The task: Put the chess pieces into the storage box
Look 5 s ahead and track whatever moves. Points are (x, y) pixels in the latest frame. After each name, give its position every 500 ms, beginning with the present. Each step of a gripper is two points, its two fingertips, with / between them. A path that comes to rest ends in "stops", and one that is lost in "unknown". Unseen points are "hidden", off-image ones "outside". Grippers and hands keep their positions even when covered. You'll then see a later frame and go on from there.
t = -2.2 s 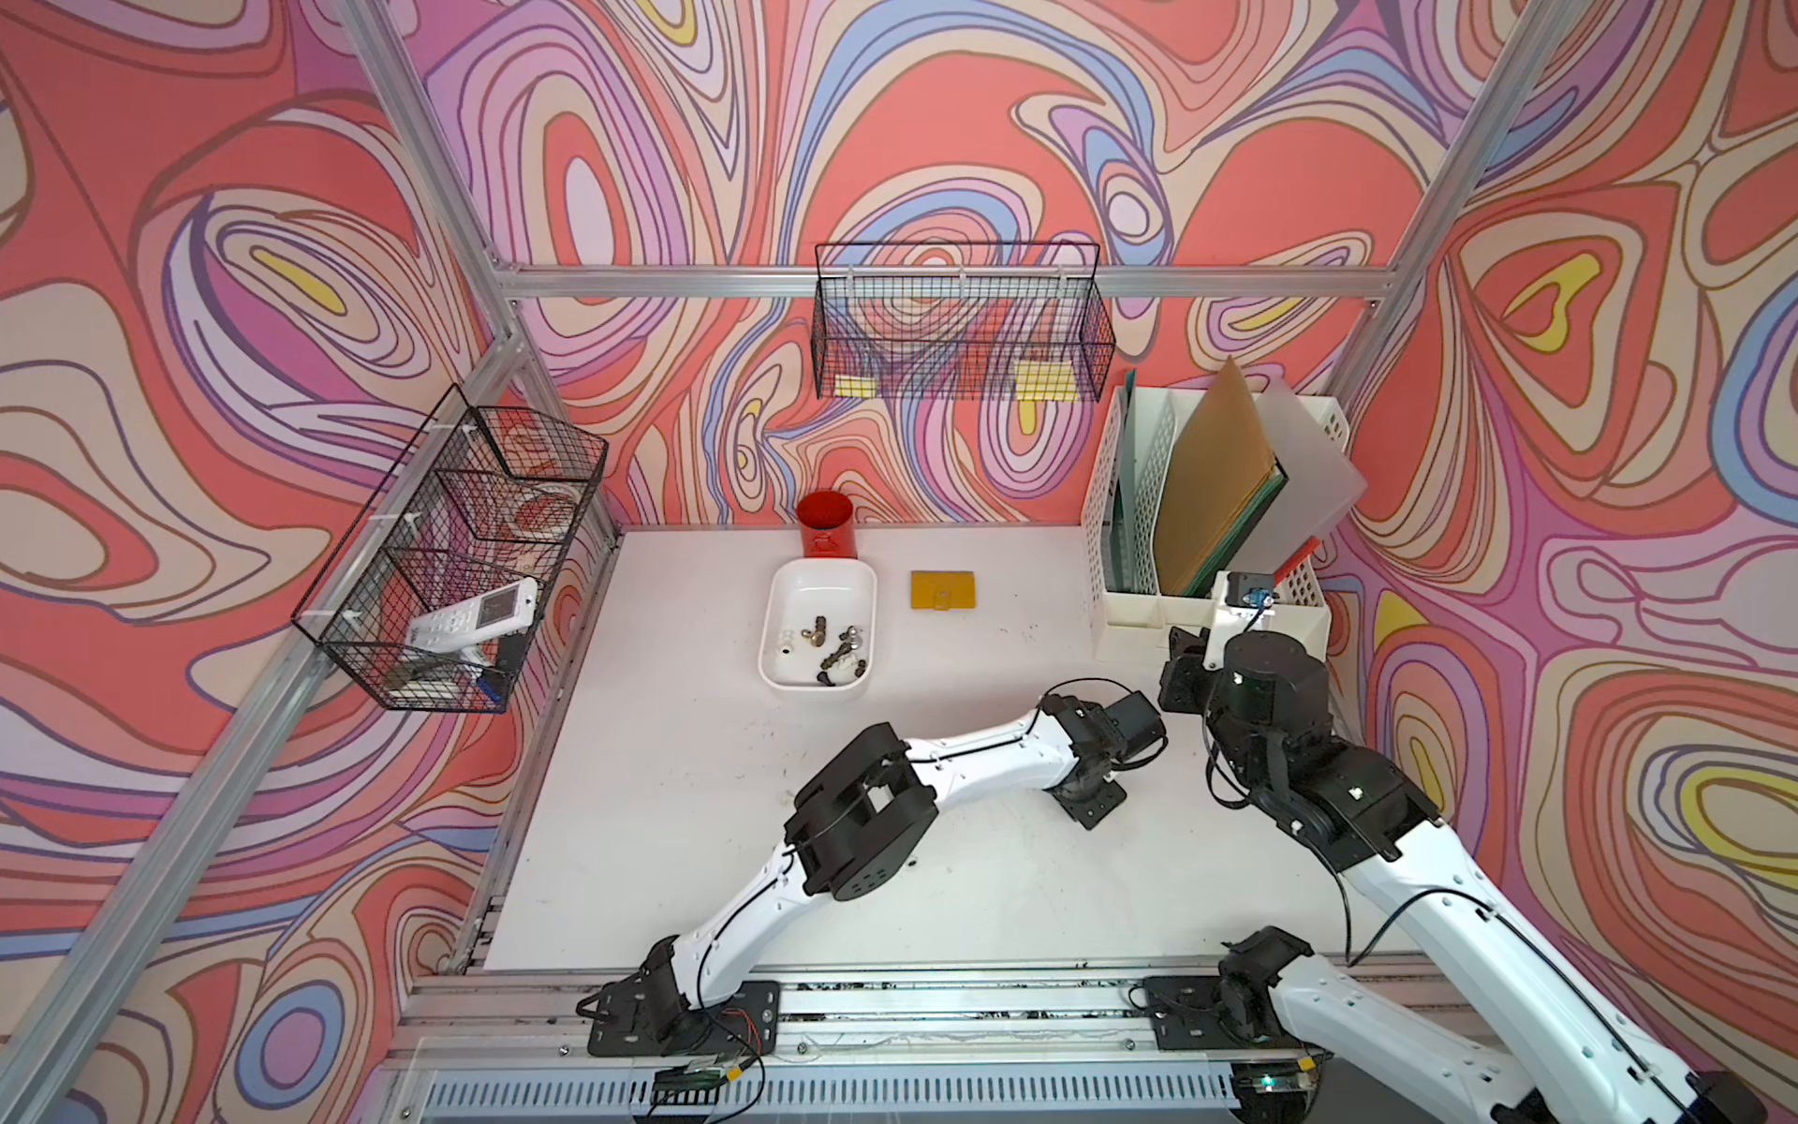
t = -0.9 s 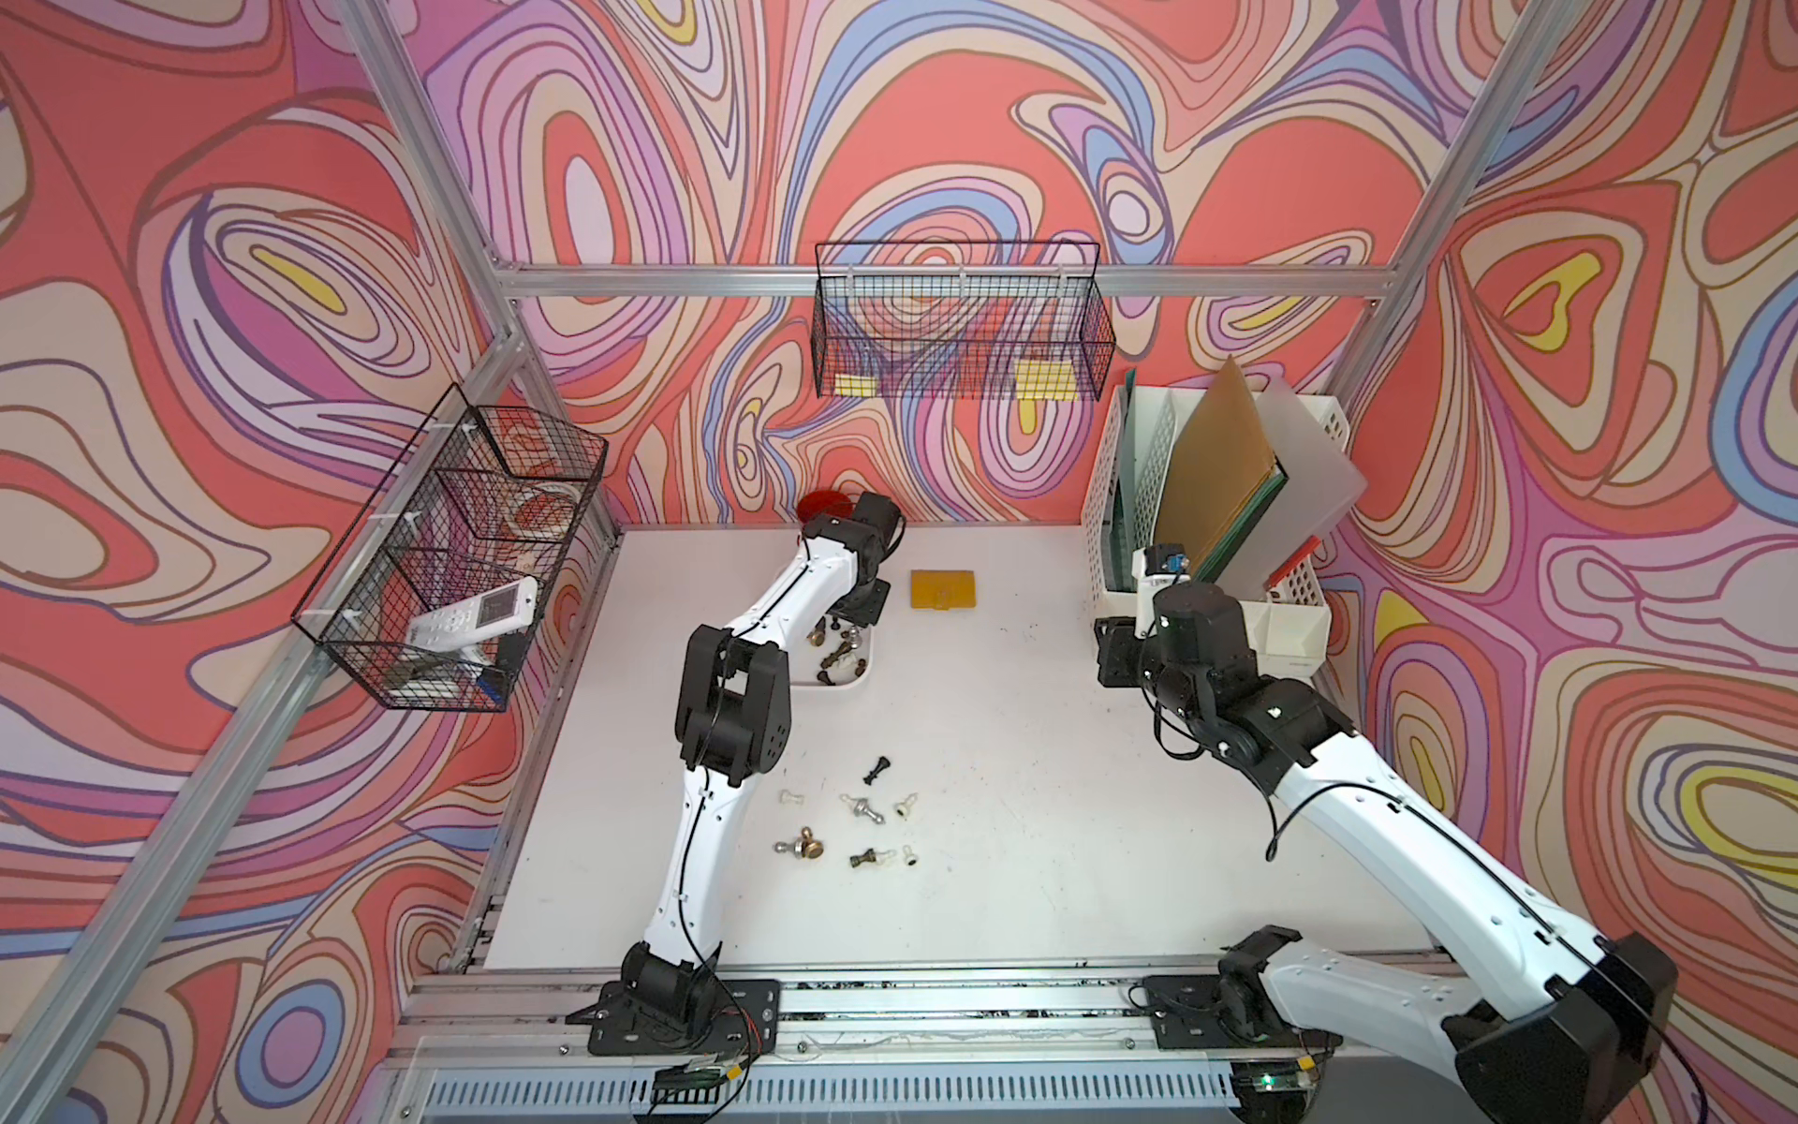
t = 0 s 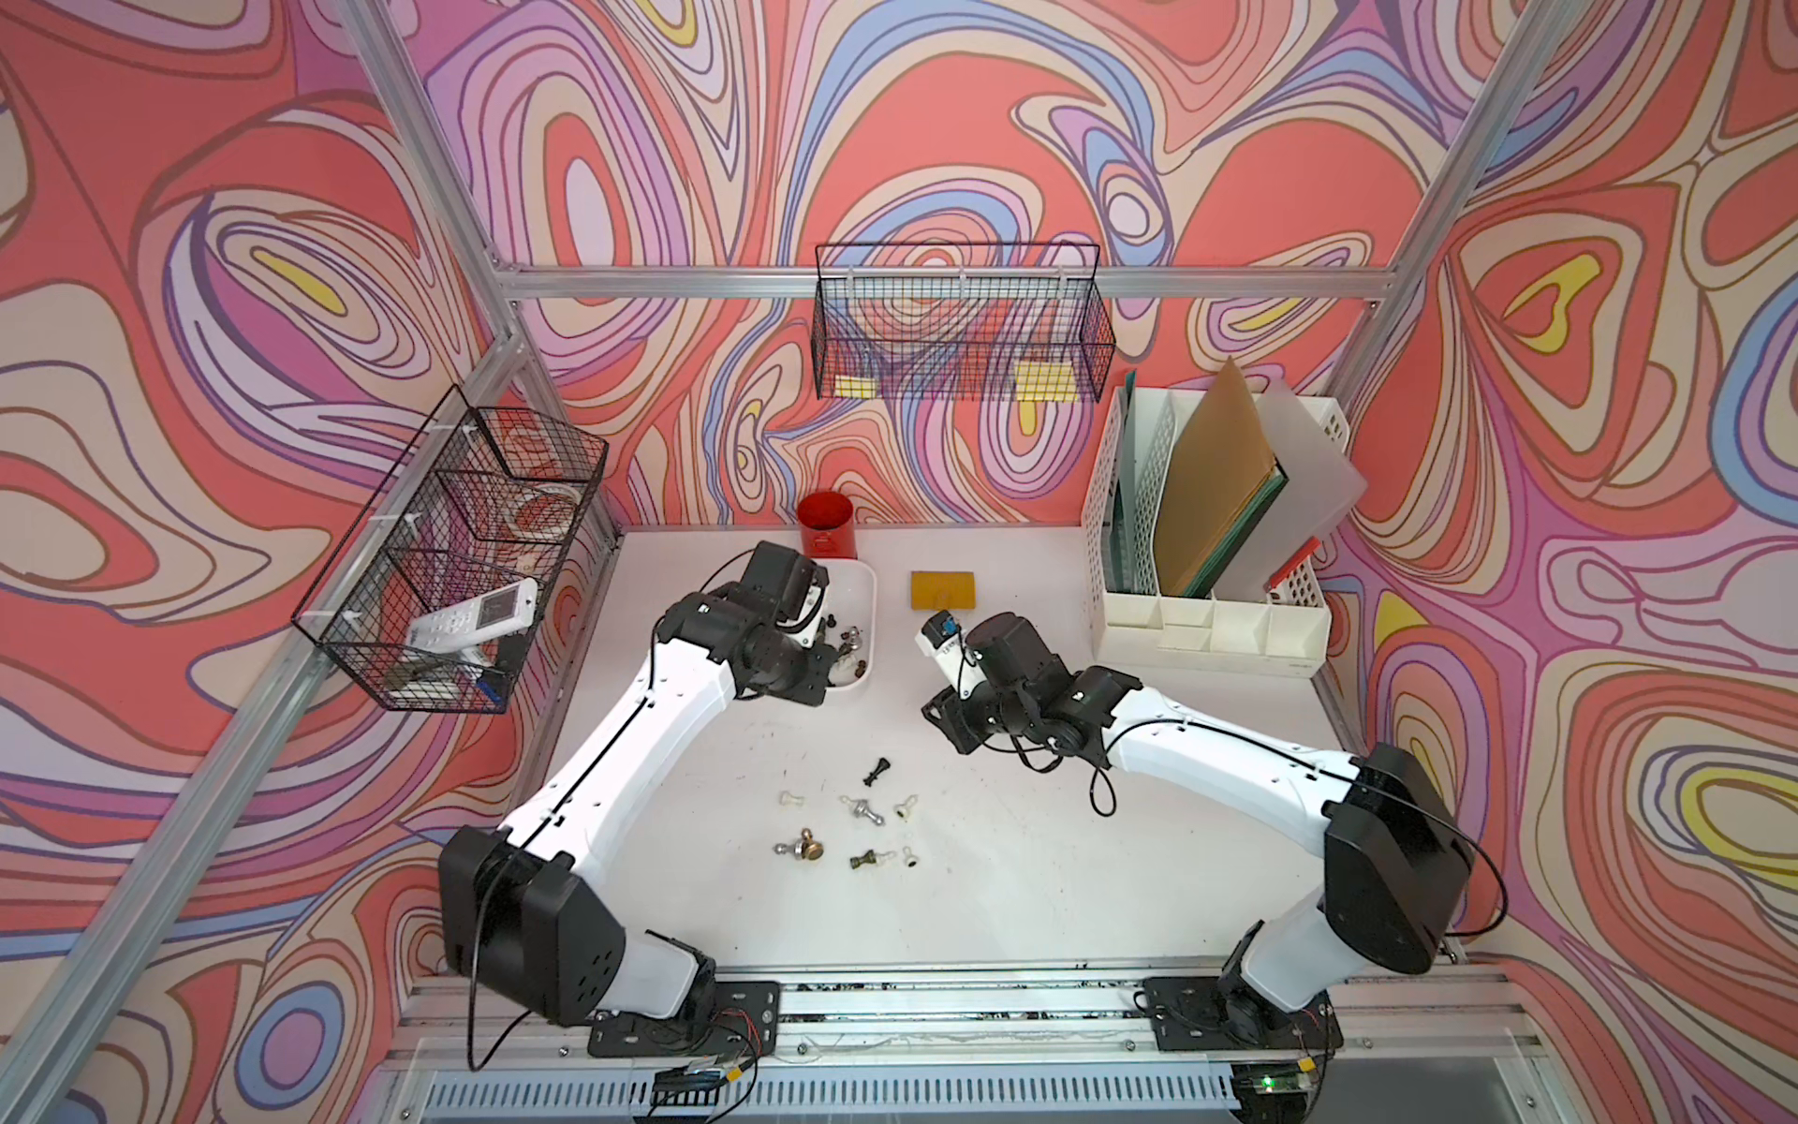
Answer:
robot's left gripper: (798, 675)/(825, 680) (780, 717)/(806, 724) (776, 717)/(802, 725) (777, 719)/(802, 726) (777, 719)/(803, 727) (777, 720)/(803, 728) (777, 720)/(803, 728) (778, 721)/(803, 729) (763, 713)/(790, 720) (733, 697)/(761, 703) (738, 699)/(766, 705)
robot's right gripper: (924, 713)/(940, 700) (899, 784)/(913, 765) (895, 815)/(902, 789) (896, 823)/(902, 797) (903, 819)/(909, 798) (898, 800)/(908, 781) (905, 815)/(917, 785) (908, 800)/(911, 791) (870, 734)/(874, 729) (835, 637)/(839, 633) (836, 641)/(846, 632)

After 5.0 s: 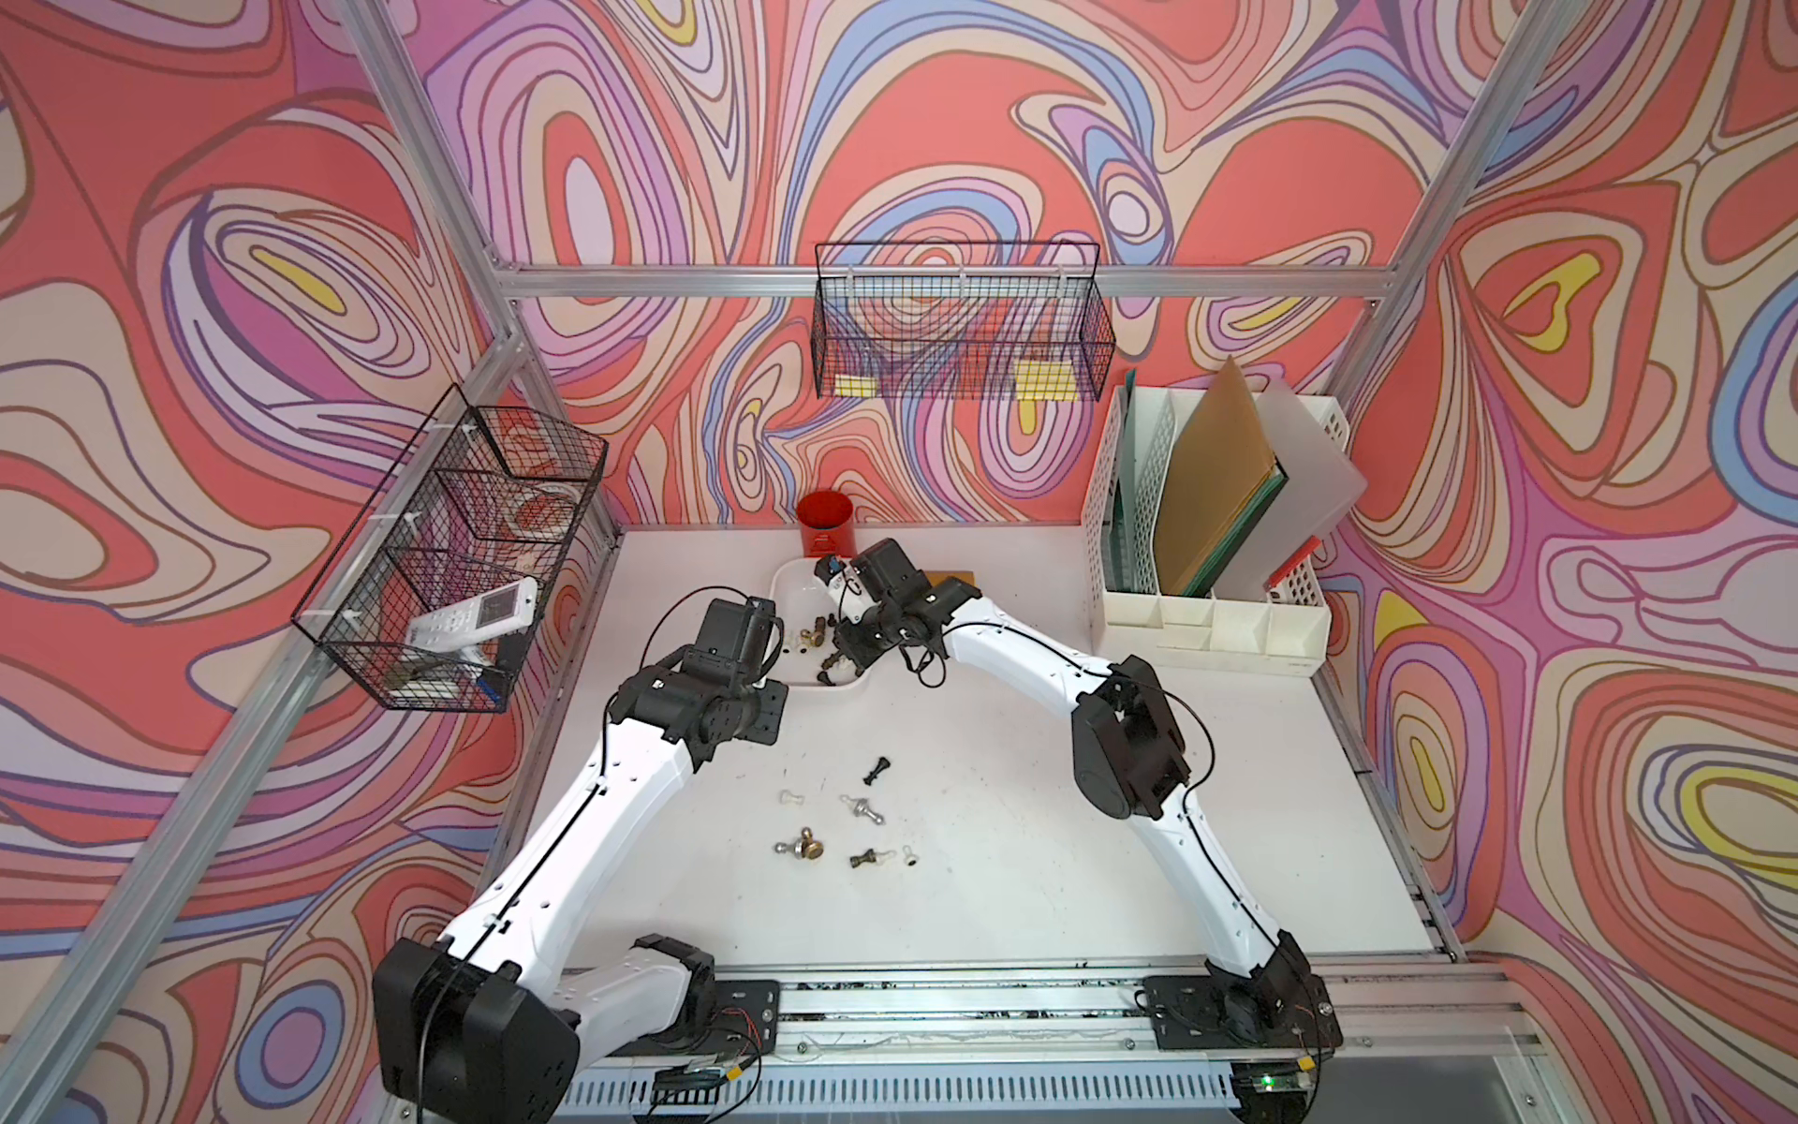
black chess piece: (877, 770) (877, 770) hidden hidden hidden hidden hidden hidden hidden hidden (846, 643)
robot's left gripper: (738, 699)/(765, 705) (824, 734)/(848, 743) (869, 761)/(893, 771) (863, 771)/(879, 778) (868, 772)/(875, 776) (872, 747)/(879, 750) (868, 690)/(876, 693) (837, 637)/(845, 639) (827, 647)/(839, 652) (814, 633)/(836, 639) (791, 717)/(816, 722)
robot's right gripper: (835, 642)/(845, 634) (894, 644)/(906, 636) (955, 694)/(968, 685) (963, 688)/(978, 679) (960, 690)/(975, 680) (965, 687)/(980, 678) (985, 668)/(1002, 661) (987, 675)/(1003, 668) (976, 685)/(993, 677) (930, 723)/(947, 711) (895, 803)/(914, 786)

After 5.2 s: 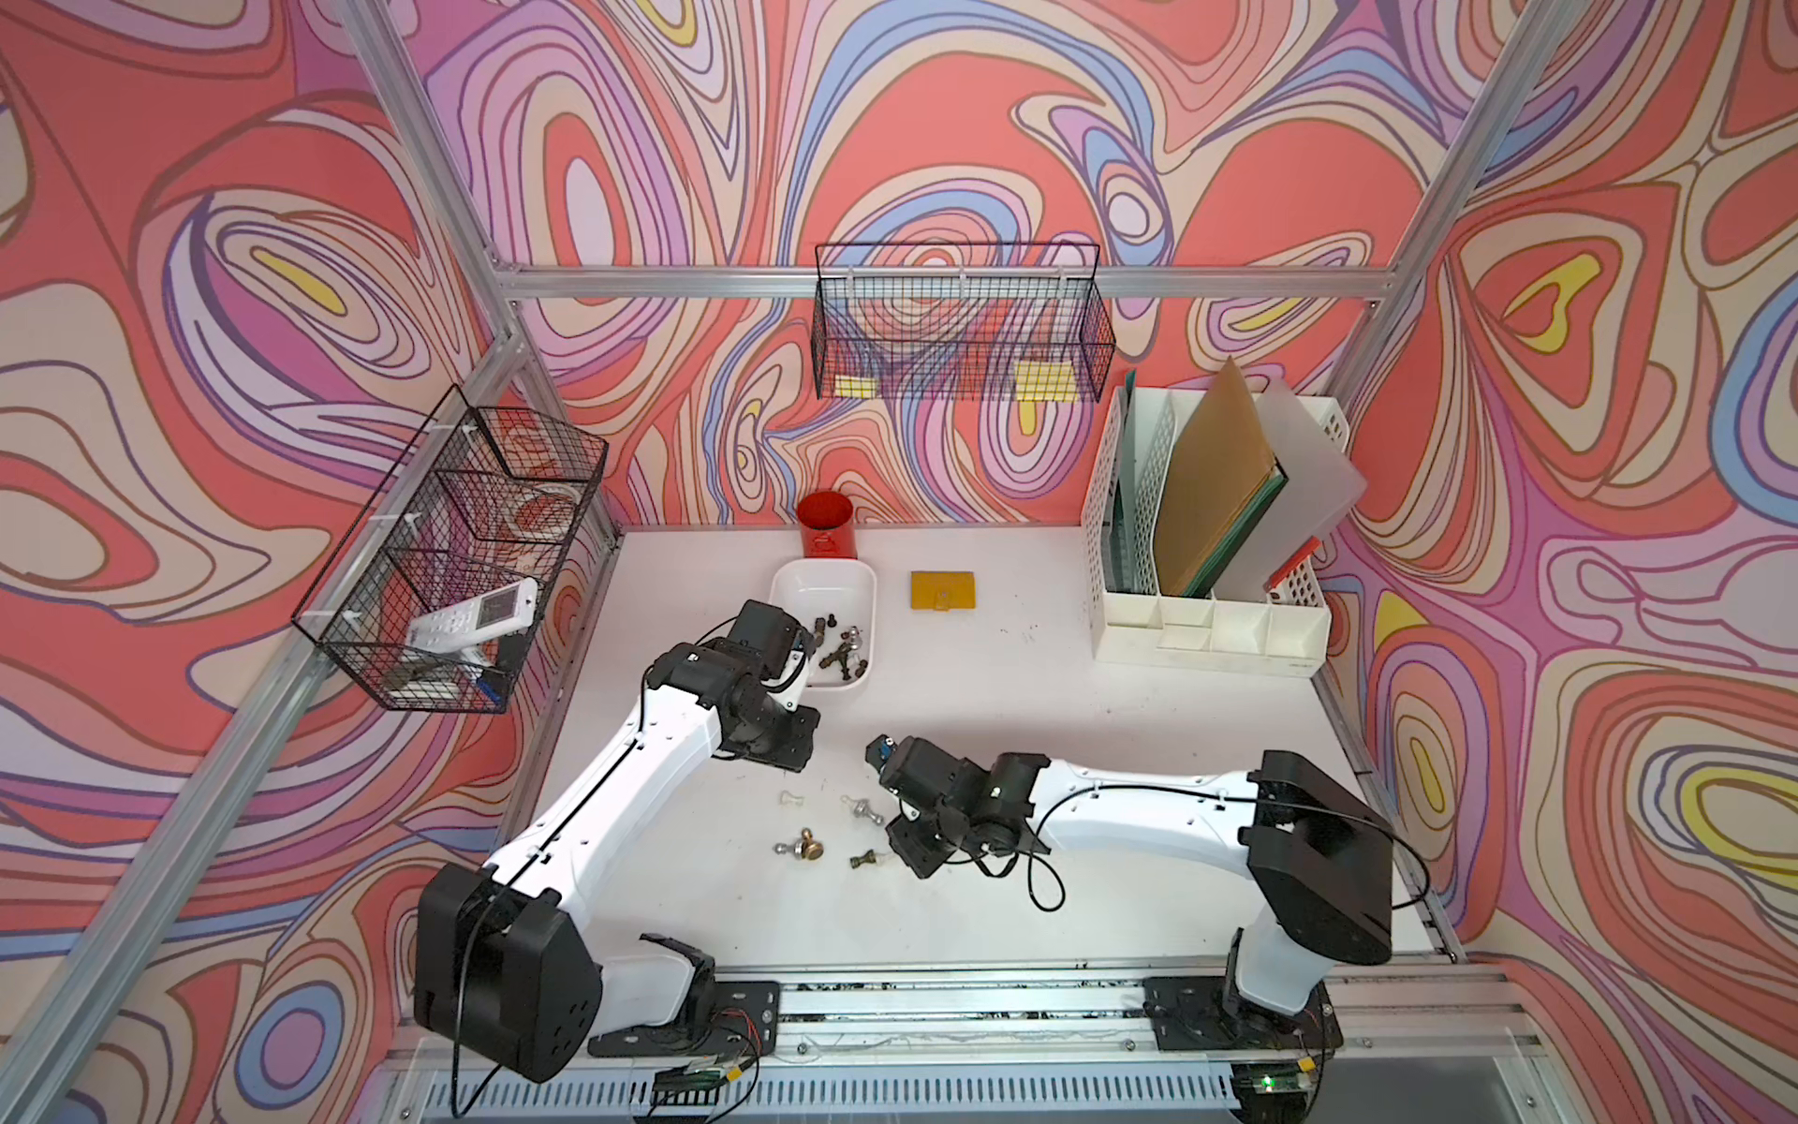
robot's left gripper: (785, 747)/(810, 753) (790, 745)/(815, 751) (787, 747)/(811, 753) (787, 747)/(811, 753) (762, 725)/(788, 730) (750, 722)/(776, 726) (754, 727)/(781, 731) (810, 785)/(835, 790) (796, 790)/(823, 784) (778, 801)/(804, 789) (781, 809)/(804, 797)
robot's right gripper: (895, 844)/(916, 825) (905, 866)/(926, 849) (906, 858)/(922, 845) (917, 851)/(926, 844) (872, 718)/(881, 712) (850, 647)/(857, 643) (831, 646)/(844, 639) (872, 638)/(885, 631) (901, 688)/(915, 682) stops

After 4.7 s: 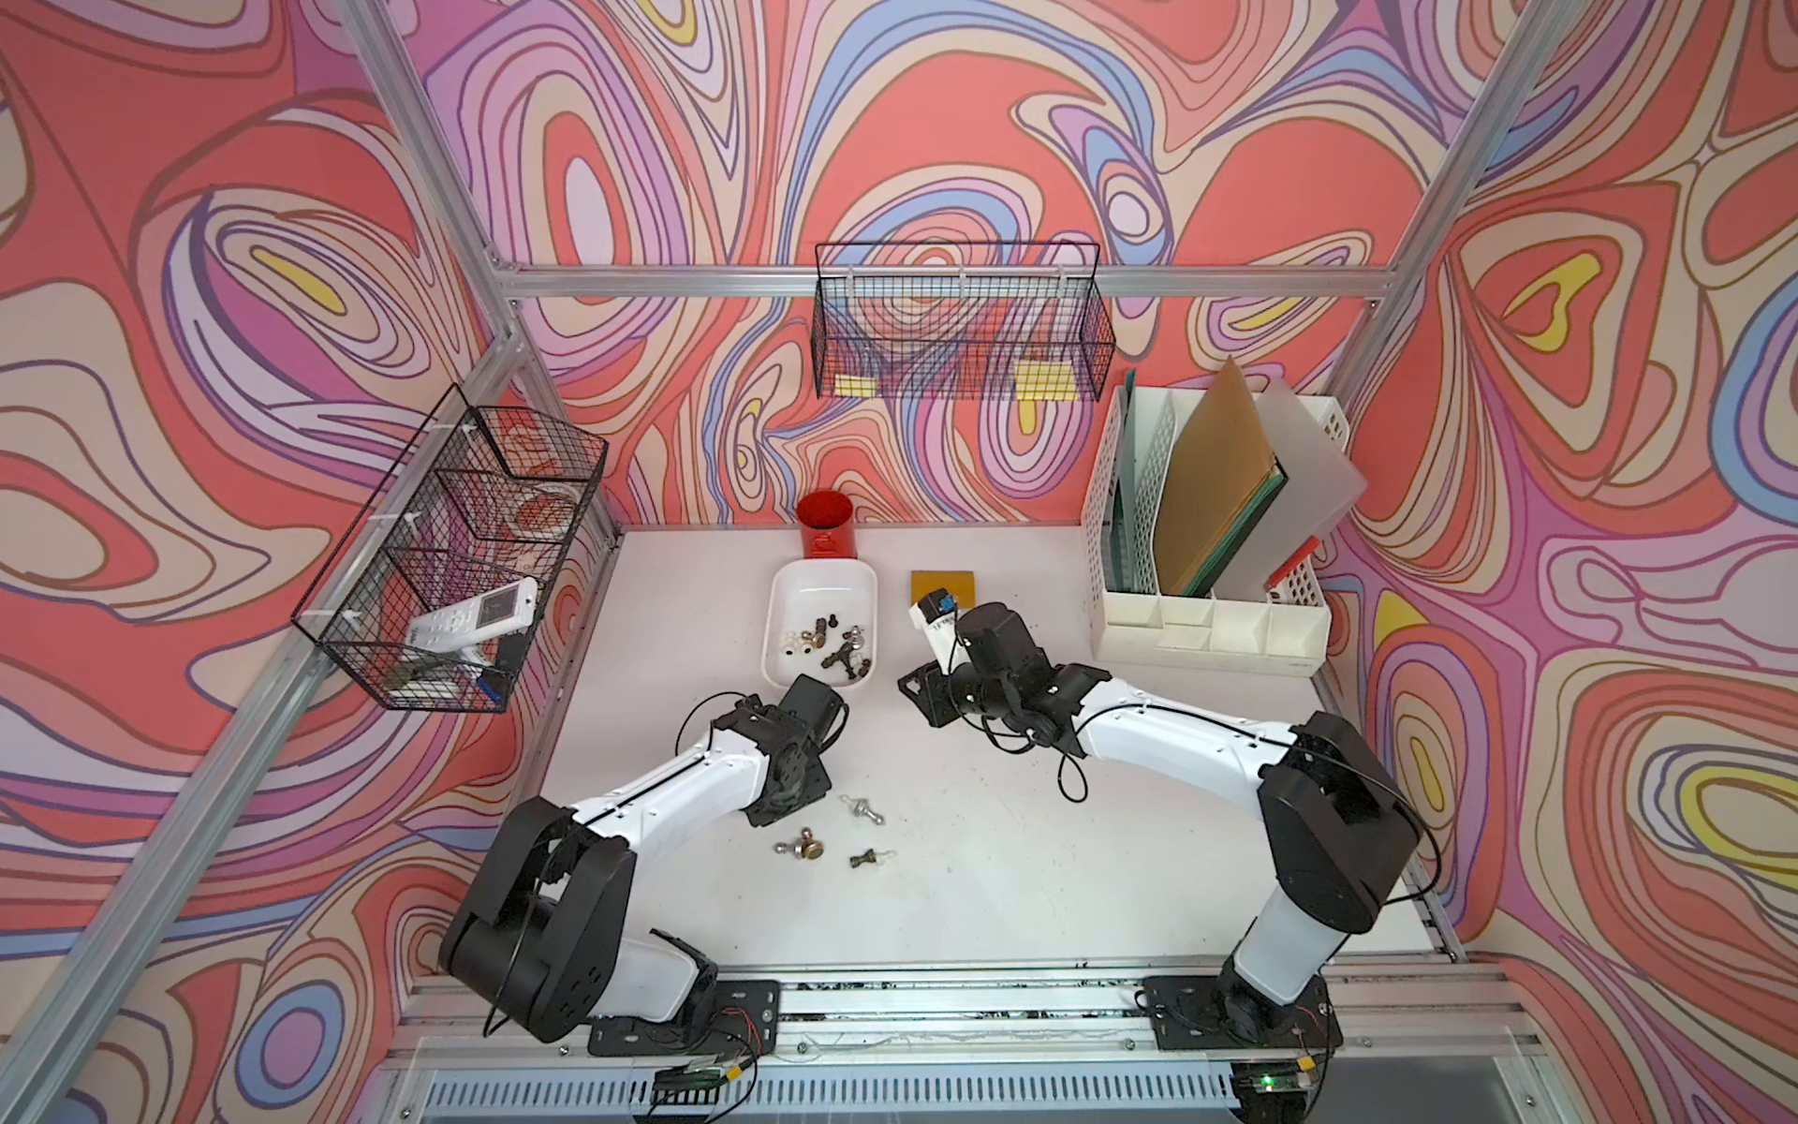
robot's left gripper: (775, 803)/(801, 789) (784, 806)/(801, 797) (792, 797)/(799, 794) (815, 666)/(822, 665) (814, 618)/(823, 618) (799, 614)/(818, 614) (778, 698)/(798, 696) (797, 789)/(818, 784) (821, 799)/(844, 788) (837, 809)/(858, 794) (840, 795)/(859, 778)
robot's right gripper: (899, 684)/(913, 678) (899, 686)/(912, 680) (899, 688)/(912, 681) (900, 681)/(914, 675) (897, 684)/(911, 678) (883, 693)/(897, 686) (863, 827)/(877, 810) (866, 831)/(882, 811) (870, 816)/(878, 808) stops

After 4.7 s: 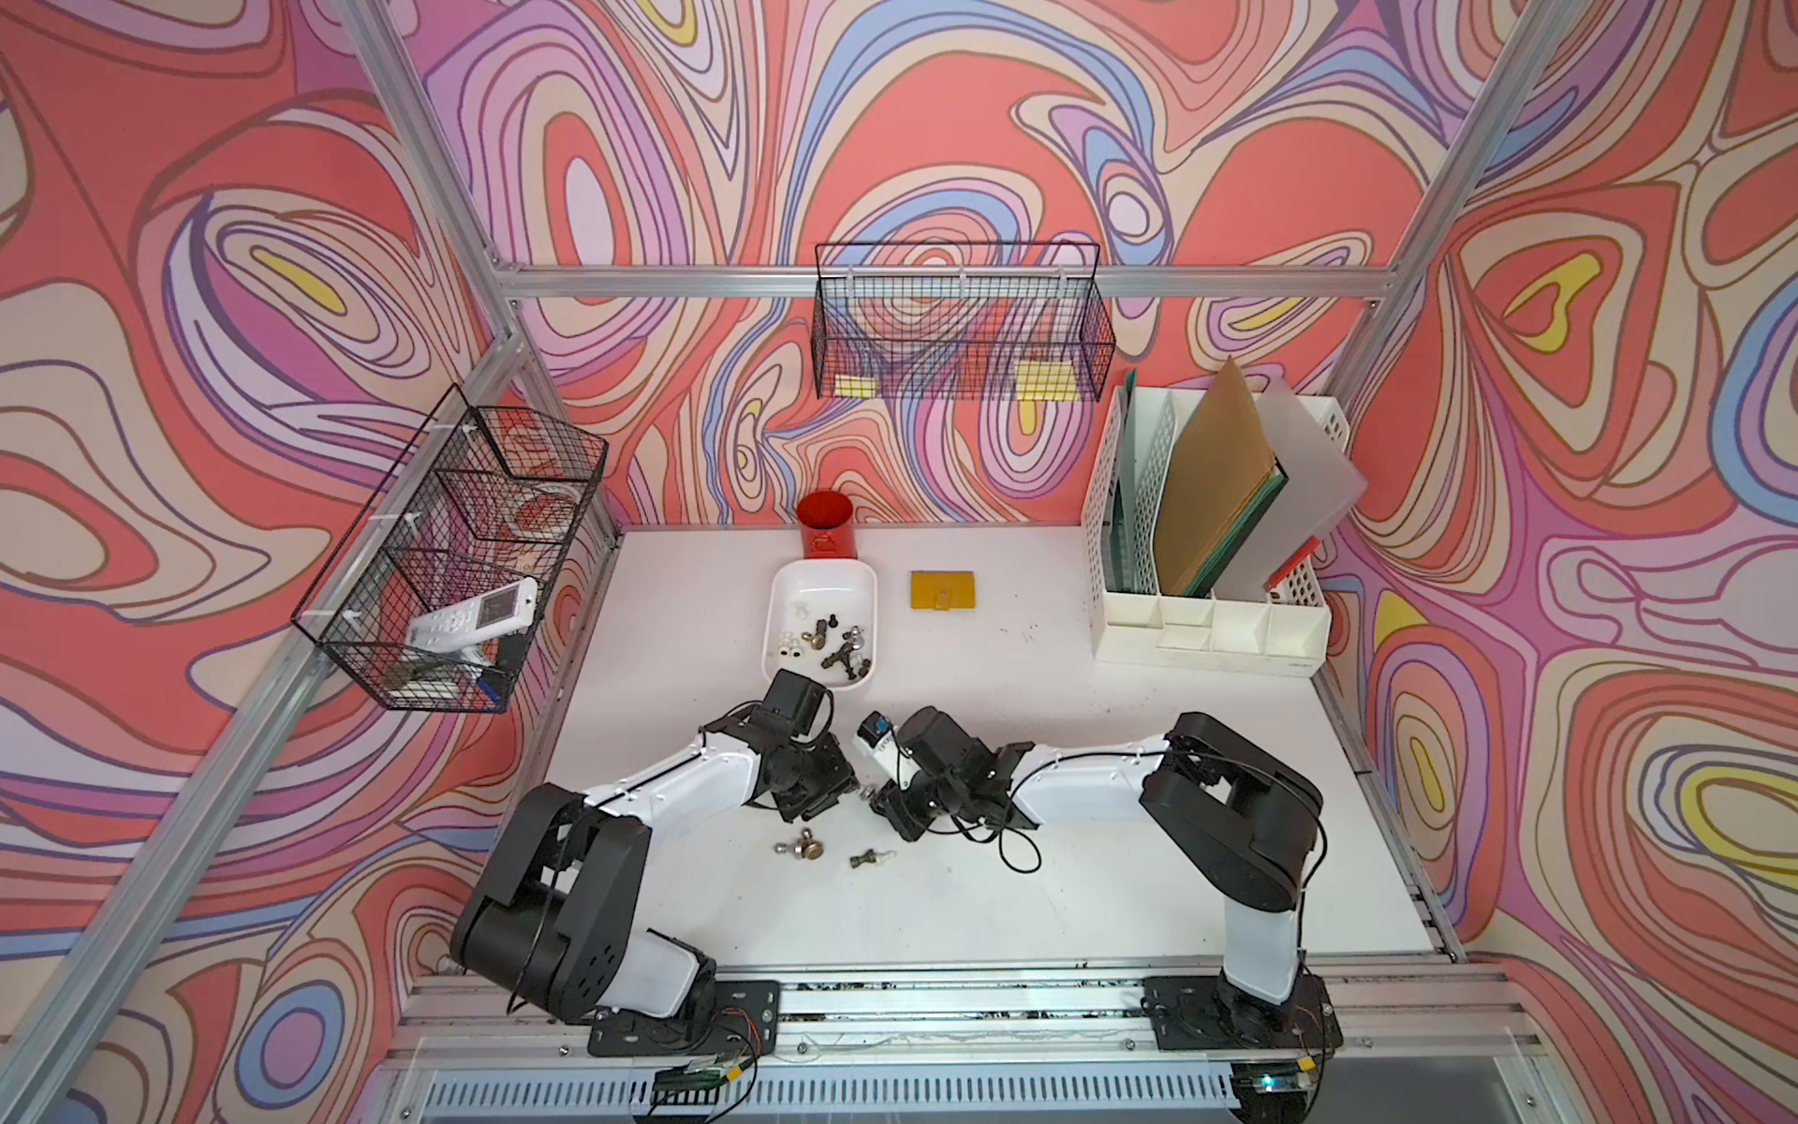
robot's left gripper: (837, 800)/(857, 784) (852, 787)/(867, 774) (854, 787)/(857, 784) (831, 750)/(835, 747) (826, 629)/(830, 627) (830, 631)/(842, 626) (817, 608)/(835, 601) (772, 633)/(796, 629) (748, 670)/(773, 669) (731, 675)/(757, 673) (712, 671)/(738, 668)
robot's right gripper: (874, 808)/(878, 804) (874, 809)/(878, 805) (875, 808)/(879, 804) (877, 805)/(880, 802) (874, 801)/(878, 798) (874, 802)/(879, 797) (878, 806)/(896, 789) (875, 817)/(893, 795) (865, 812)/(871, 802) (872, 817)/(875, 812) (866, 747)/(870, 743)

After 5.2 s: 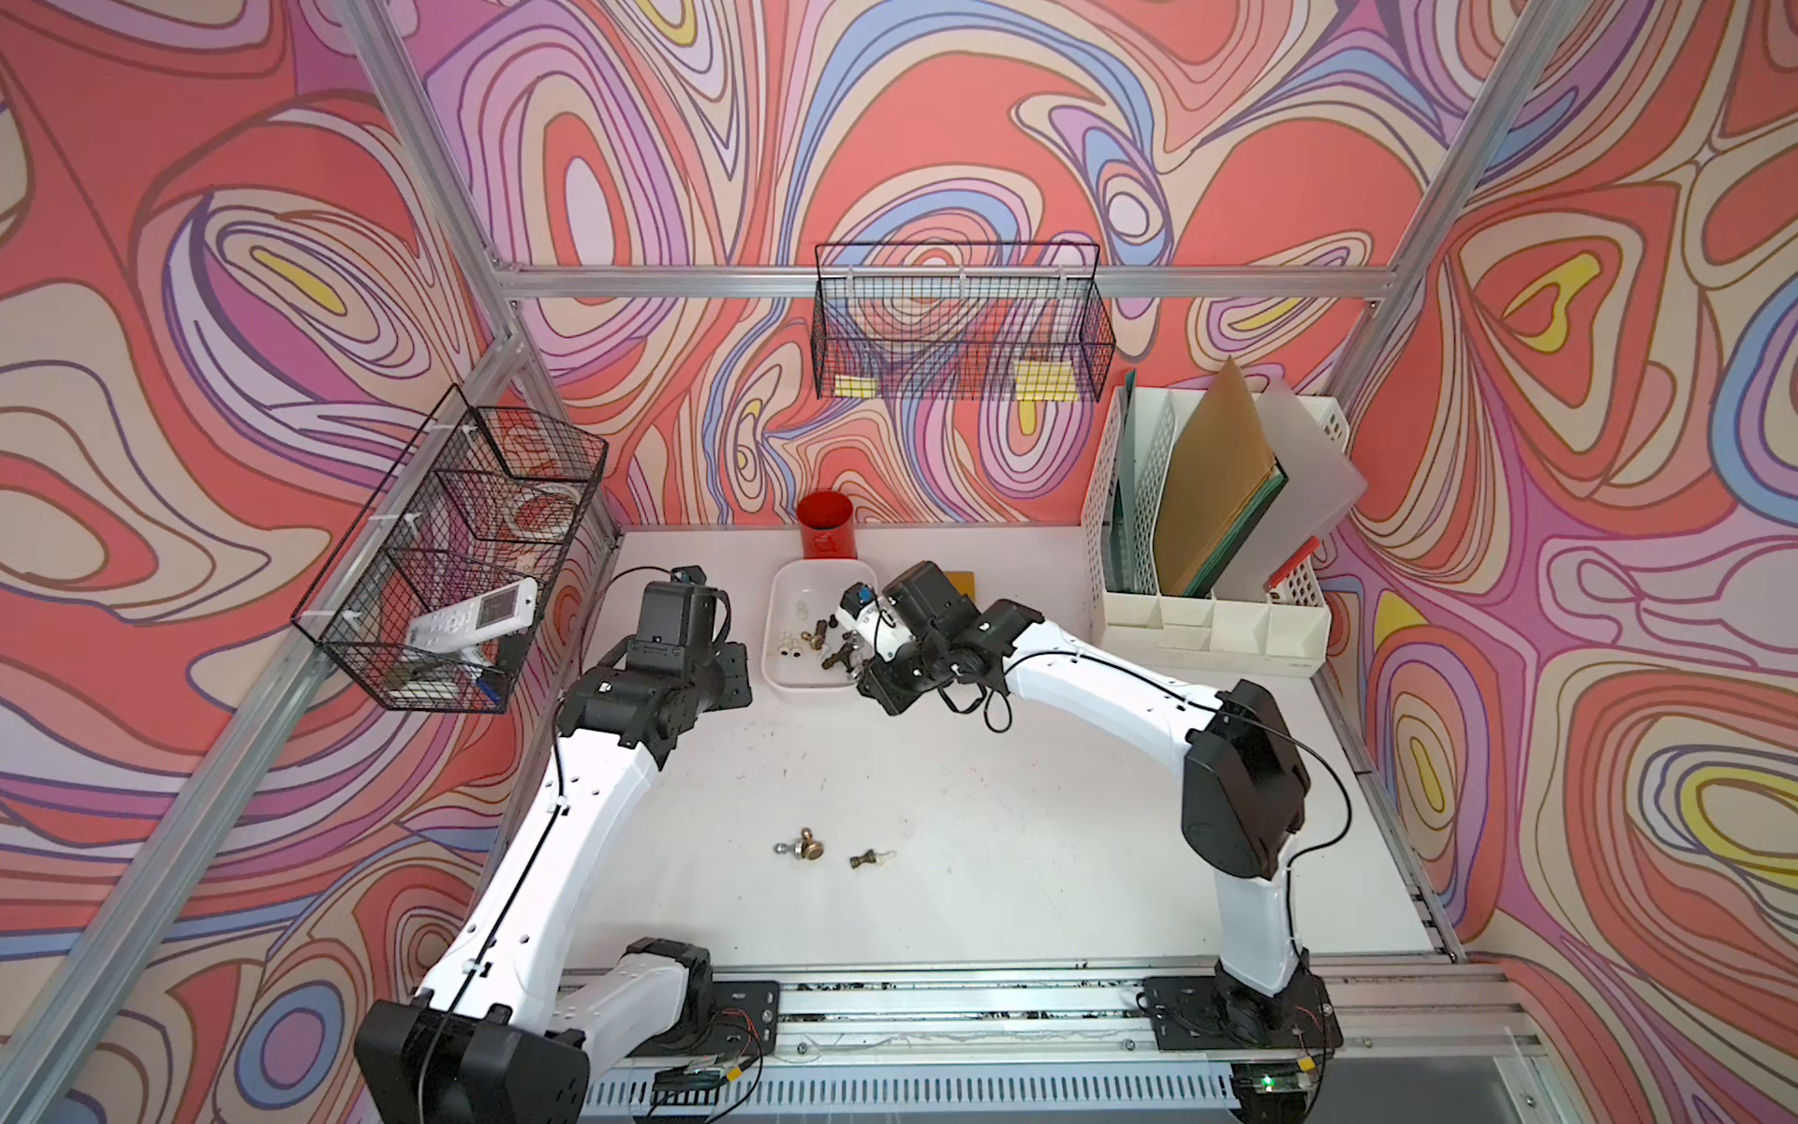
robot's left gripper: (707, 670)/(734, 667) (709, 669)/(736, 666) (725, 697)/(750, 692) (767, 792)/(790, 787) (784, 812)/(806, 803) (791, 814)/(812, 806) (813, 818)/(835, 810) (827, 814)/(848, 806) (850, 809)/(870, 800) (841, 802)/(863, 793) (776, 775)/(801, 767)
robot's right gripper: (862, 689)/(866, 685) (842, 637)/(848, 634) (854, 623)/(864, 617) (886, 850)/(892, 832) (879, 861)/(884, 840) (872, 866)/(876, 846) (873, 855)/(876, 846) (880, 849)/(886, 836) (888, 845)/(892, 838) (895, 831)/(900, 825) (847, 669)/(852, 665)

